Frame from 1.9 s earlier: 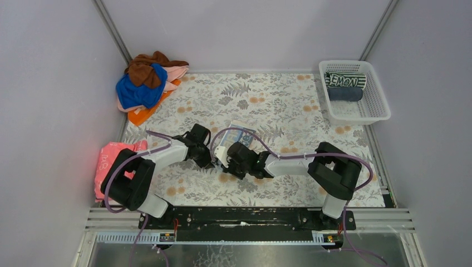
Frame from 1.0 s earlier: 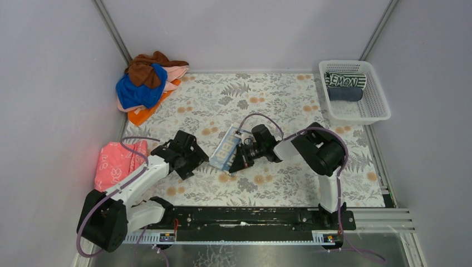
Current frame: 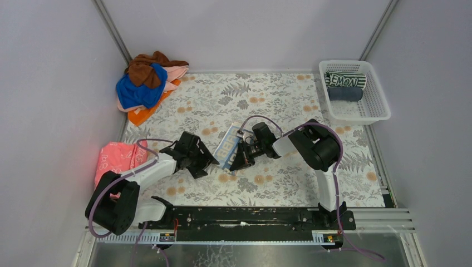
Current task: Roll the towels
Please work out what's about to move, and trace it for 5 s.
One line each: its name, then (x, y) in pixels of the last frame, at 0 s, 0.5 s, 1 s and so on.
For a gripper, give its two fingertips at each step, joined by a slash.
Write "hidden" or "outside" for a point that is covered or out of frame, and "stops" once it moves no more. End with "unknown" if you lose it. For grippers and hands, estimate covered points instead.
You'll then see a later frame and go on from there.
robot's left gripper: (207, 173)/(218, 163) (212, 165)/(218, 160) (215, 164)/(220, 158) (215, 164)/(221, 158) (215, 163)/(220, 158) (215, 163)/(221, 157) (215, 161)/(222, 153) (197, 170)/(211, 157) (200, 173)/(214, 160) (207, 166)/(214, 158) (209, 164)/(215, 158)
robot's right gripper: (231, 170)/(231, 170) (231, 167)/(232, 167) (226, 167)/(230, 162) (229, 172)/(232, 166) (230, 172)/(233, 164) (234, 168)/(237, 161) (233, 166)/(233, 166) (226, 171)/(226, 171) (226, 170)/(226, 170) (228, 167)/(229, 167) (222, 170)/(228, 160)

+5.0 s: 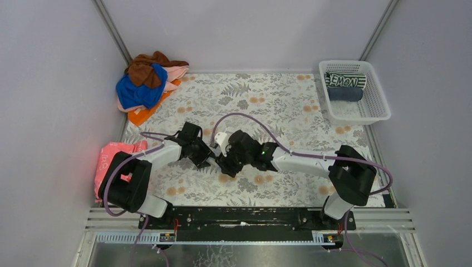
robot's left gripper: (209, 164)/(215, 158) (210, 164)/(216, 158) (210, 163)/(216, 156) (195, 165)/(207, 151) (201, 166)/(213, 152) (207, 161)/(215, 152) (210, 158)/(217, 151) stops
robot's right gripper: (223, 171)/(228, 161) (227, 176)/(229, 167) (227, 167)/(227, 167) (226, 164)/(226, 164) (231, 163)/(231, 163) (232, 162)/(232, 162) (230, 158)/(237, 152) (228, 170)/(233, 159) (232, 166)/(236, 155) (230, 164)/(234, 151) (233, 161)/(235, 157)

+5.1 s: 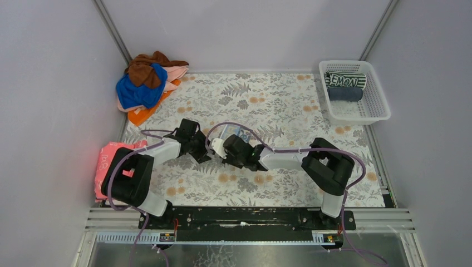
light blue patterned towel: (231, 145) (224, 149) (222, 150) (222, 150) (222, 151) (223, 152) stops
robot's left gripper: (210, 157)/(217, 149) (198, 162)/(210, 149) (200, 164)/(213, 152) (205, 159)/(213, 152) (209, 157)/(212, 153) (209, 156)/(212, 153) (209, 156)/(213, 153) (201, 158)/(212, 149) (194, 162)/(208, 150) (201, 162)/(214, 150) (208, 158)/(214, 151)
robot's right gripper: (233, 158)/(233, 158) (224, 162)/(224, 162) (226, 164)/(226, 164) (227, 163)/(227, 163) (227, 158)/(233, 151) (225, 173)/(229, 160) (227, 168)/(229, 159) (228, 162)/(228, 162) (225, 164)/(225, 164) (226, 164)/(226, 164) (227, 160)/(229, 160)

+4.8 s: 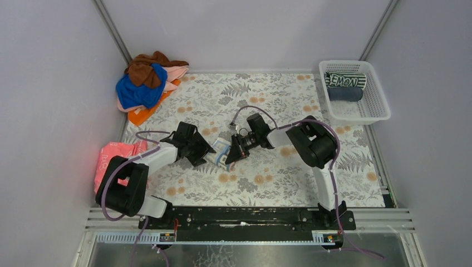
light blue patterned towel: (220, 153) (220, 154) hidden hidden (215, 158) (215, 161) hidden hidden hidden (212, 159) (213, 162)
robot's left gripper: (205, 160)/(214, 151) (208, 158)/(215, 151) (208, 158)/(215, 151) (206, 158)/(214, 150) (195, 162)/(208, 148) (198, 166)/(210, 153) (205, 161)/(212, 154) (205, 161)/(211, 154) (205, 161)/(212, 154) (201, 161)/(212, 151) (199, 163)/(210, 153)
robot's right gripper: (226, 163)/(227, 163) (226, 160)/(233, 153) (224, 171)/(230, 157) (227, 164)/(228, 160) (222, 165)/(223, 164) (223, 167)/(223, 167) (224, 163)/(227, 161) (219, 168)/(226, 153) (223, 172)/(226, 156) (223, 164)/(224, 161) (220, 168)/(221, 165)

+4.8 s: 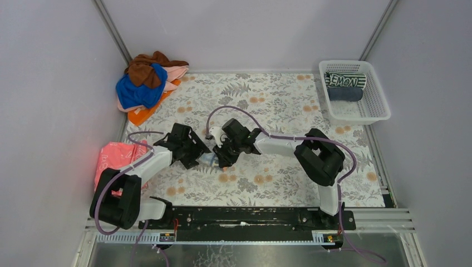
light blue patterned towel: (213, 161) (213, 164) (219, 163) (228, 158) (239, 151) (269, 133) (326, 108) (342, 106) (338, 106) (335, 103) (334, 103)
robot's left gripper: (199, 162)/(210, 151) (204, 160)/(209, 155) (209, 157)/(214, 153) (213, 155)/(217, 151) (214, 154)/(223, 147) (188, 124)/(203, 112) (163, 118)/(184, 108) (158, 122)/(180, 112) stops
robot's right gripper: (221, 166)/(222, 163) (219, 170)/(223, 164) (214, 165)/(222, 154) (215, 166)/(221, 159) (224, 163)/(227, 161) (258, 135)/(262, 134) (333, 101)/(337, 103) (352, 98)/(356, 101) (343, 106)/(345, 109) (338, 99)/(340, 103) (336, 97)/(340, 105)

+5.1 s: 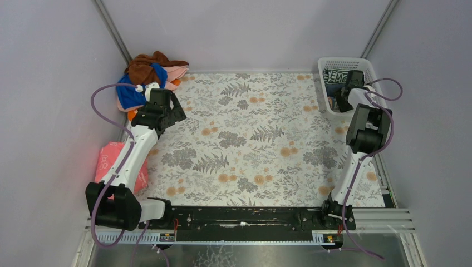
brown towel: (151, 68) (151, 68) (151, 68) (151, 68) (151, 68) (151, 68) (151, 68) (151, 68) (154, 62) (167, 52) (227, 73)
robot's left gripper: (157, 125)/(178, 115) (157, 125)/(178, 115) (156, 125)/(177, 115) (155, 126)/(176, 115) (156, 126)/(176, 115) (147, 116)/(164, 101) (142, 93)/(151, 79) (143, 86)/(146, 80) (138, 65)/(139, 63) (163, 38)/(164, 38) (232, 32)/(233, 32)
robot's right gripper: (336, 98)/(340, 108) (339, 93)/(346, 107) (337, 101)/(339, 105) (335, 95)/(335, 97) (338, 88)/(342, 101) (332, 87)/(342, 100) (306, 101)/(315, 111) (296, 104)/(307, 112) (294, 105)/(306, 113) (294, 105)/(306, 112) (295, 103)/(308, 109)

